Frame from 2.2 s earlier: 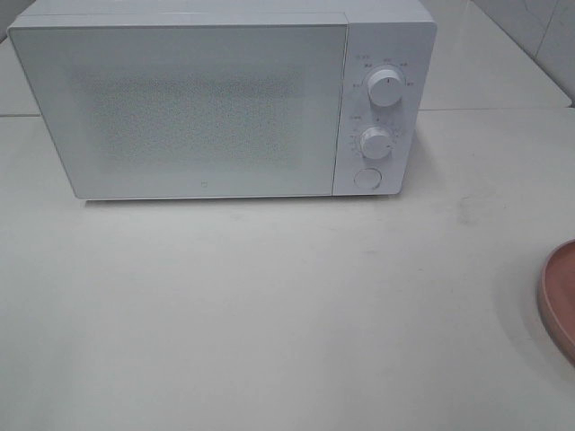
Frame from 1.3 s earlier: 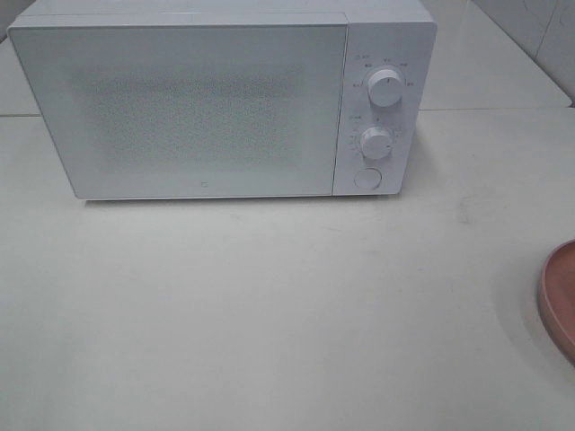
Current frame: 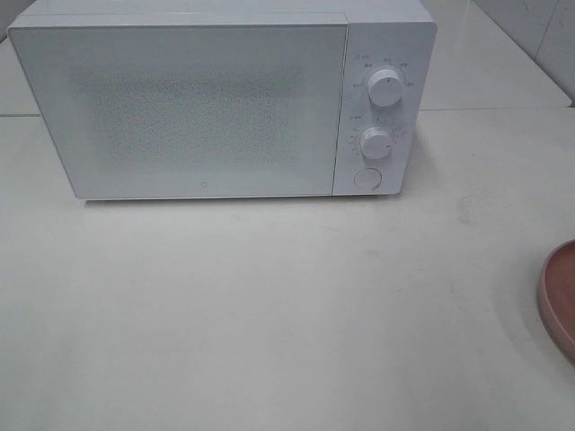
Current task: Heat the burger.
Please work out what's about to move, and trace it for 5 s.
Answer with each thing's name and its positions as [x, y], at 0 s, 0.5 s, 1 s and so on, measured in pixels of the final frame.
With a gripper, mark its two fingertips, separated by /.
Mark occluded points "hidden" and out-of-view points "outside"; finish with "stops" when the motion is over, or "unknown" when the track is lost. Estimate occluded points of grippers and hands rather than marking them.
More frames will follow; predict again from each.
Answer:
black robot gripper: outside [531, 121]/[536, 110] [507, 114]/[513, 101] [485, 117]/[491, 104] [456, 137]/[463, 124] [408, 168]/[415, 156] [384, 186]/[391, 176] [376, 187]/[384, 177] [400, 189]/[402, 181] [403, 205]/[403, 195] [394, 201]/[394, 192]

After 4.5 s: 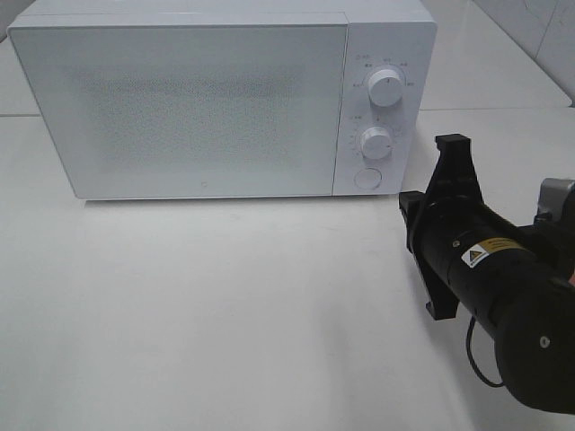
white microwave door: [191, 113] [191, 113] [191, 113] [191, 113] [191, 113] [191, 113] [191, 113] [167, 143] [142, 172] [122, 196] [122, 196]
black robot gripper: [403, 205]/[403, 195] [394, 201]/[394, 192] [385, 197]/[385, 188] [376, 193]/[376, 185] [366, 189]/[366, 182] [364, 184]/[364, 177] [364, 181]/[364, 174] [364, 181]/[364, 174] [365, 180]/[365, 173] [366, 181]/[366, 174] [365, 193]/[366, 186]

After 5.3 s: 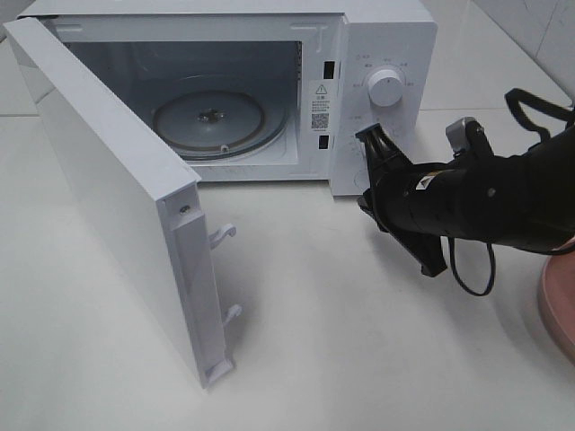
black robot gripper: [360, 205]/[363, 198] [394, 235]/[399, 227] [439, 263]/[446, 257] [503, 290]/[511, 286] [552, 295]/[564, 288] [534, 321]/[572, 299] [515, 336]/[573, 306] [500, 341]/[573, 312] [510, 345]/[573, 324] [534, 341]/[560, 330] [548, 338]/[560, 330]

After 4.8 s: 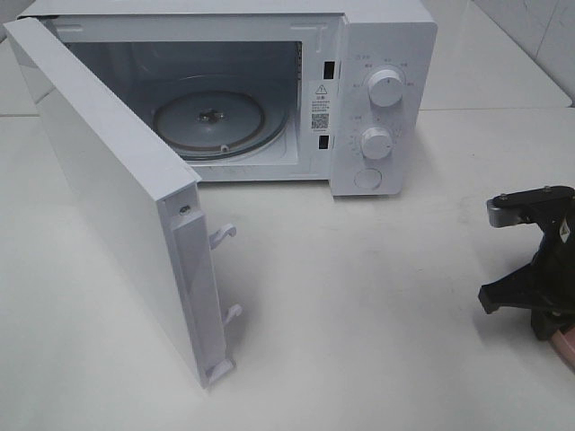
pink plate: [573, 305] hidden hidden hidden [573, 259] [573, 269] [533, 279] [490, 277] [450, 266] [413, 246] [382, 237]
burger: hidden hidden hidden hidden hidden [571, 218] [522, 227] [476, 232] [433, 229] [392, 215] [351, 209]
black robot gripper: [542, 339]/[556, 330] [556, 337]/[567, 329] [570, 332]/[573, 323] [573, 315]/[573, 307] [569, 307]/[573, 299] [547, 319]/[557, 310] [516, 332]/[527, 321] [490, 328]/[500, 317] [466, 316]/[474, 304] [442, 295]/[449, 282] [421, 282]/[427, 269]

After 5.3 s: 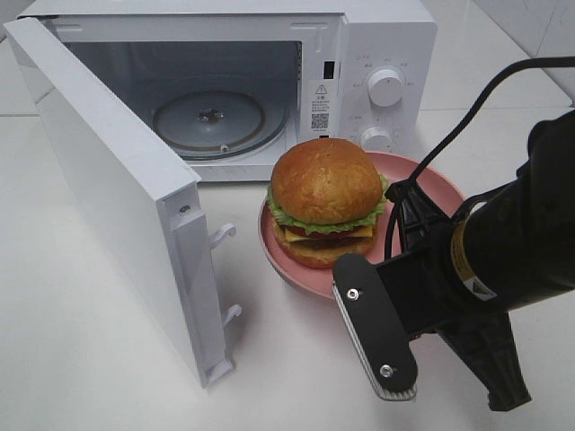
pink plate: [363, 228] [361, 233] [347, 212] [330, 205] [300, 190] [272, 175] [243, 160] [224, 144] [220, 126] [221, 113] [217, 109]
burger: [325, 204] [325, 209] [317, 189] [302, 182] [274, 166] [243, 153] [213, 139] [191, 122] [188, 103] [192, 91] [190, 88]
black robot gripper: [410, 271]/[416, 259] [412, 272]/[419, 260] [404, 244]/[410, 232] [388, 234]/[394, 222] [355, 216]/[361, 205] [323, 201]/[328, 190] [291, 185]/[295, 174] [265, 170]/[268, 159] [254, 153]/[258, 143] [252, 141]/[255, 131] [248, 136]/[250, 127]

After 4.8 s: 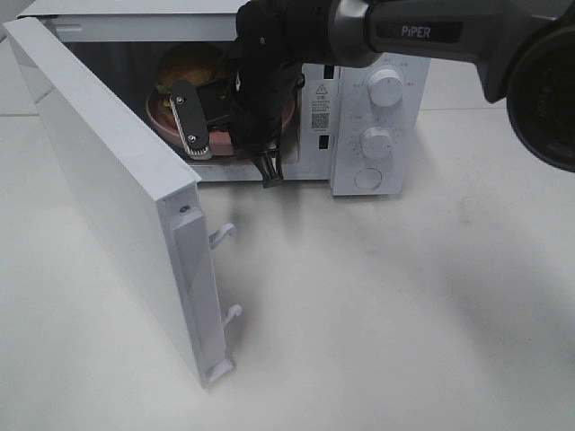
black robot gripper: [250, 137]/[252, 127] [245, 135]/[247, 125] [239, 139]/[242, 120] [234, 153]/[239, 114] [240, 166]/[245, 120] [255, 175]/[260, 125] [276, 187]/[282, 134] [308, 203]/[314, 146] [353, 236]/[376, 175] [428, 287]/[471, 218] [518, 309]/[558, 253]

